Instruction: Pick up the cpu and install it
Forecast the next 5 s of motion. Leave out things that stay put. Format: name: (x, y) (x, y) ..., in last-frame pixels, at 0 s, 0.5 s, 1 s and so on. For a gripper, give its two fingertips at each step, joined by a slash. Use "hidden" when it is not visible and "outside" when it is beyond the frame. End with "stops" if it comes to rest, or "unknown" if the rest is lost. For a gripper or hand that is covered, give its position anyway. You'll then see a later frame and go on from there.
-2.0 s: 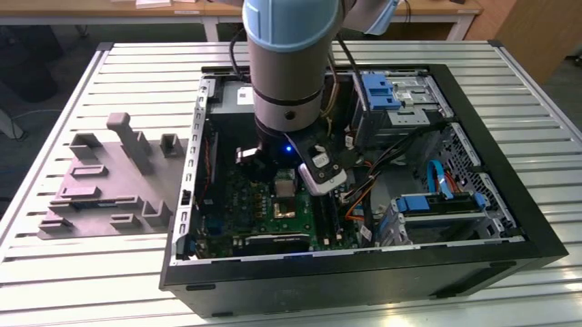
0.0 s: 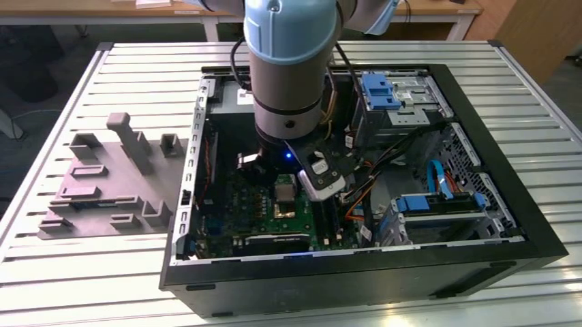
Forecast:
square silver CPU: (285, 193) (285, 195) (285, 197) (285, 199) (285, 201) (285, 202) stops
gripper: (299, 195)/(277, 197) (299, 196)/(277, 198) (300, 199)/(277, 200) (299, 201)/(277, 203) (299, 203)/(277, 205) stops

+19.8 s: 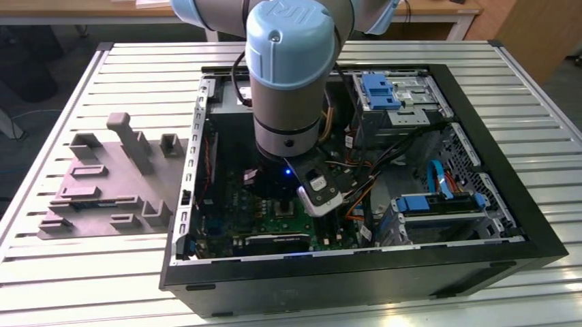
gripper: (288, 208)/(288, 208) (288, 207)/(288, 207) (288, 202)/(288, 202) (289, 197)/(288, 197) (289, 193)/(289, 193) stops

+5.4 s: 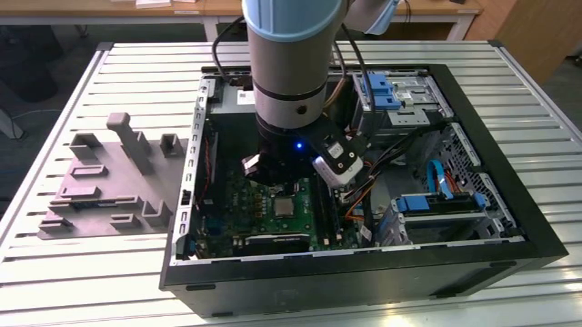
gripper: (291, 193)/(291, 193) (292, 193)/(292, 193) (297, 190)/(297, 190) (302, 186)/(301, 187) (303, 183)/(302, 183) (302, 181)/(302, 181) (302, 181)/(302, 181) (302, 181)/(302, 181) (302, 181)/(302, 181) (302, 179)/(301, 179) (301, 173)/(301, 173)

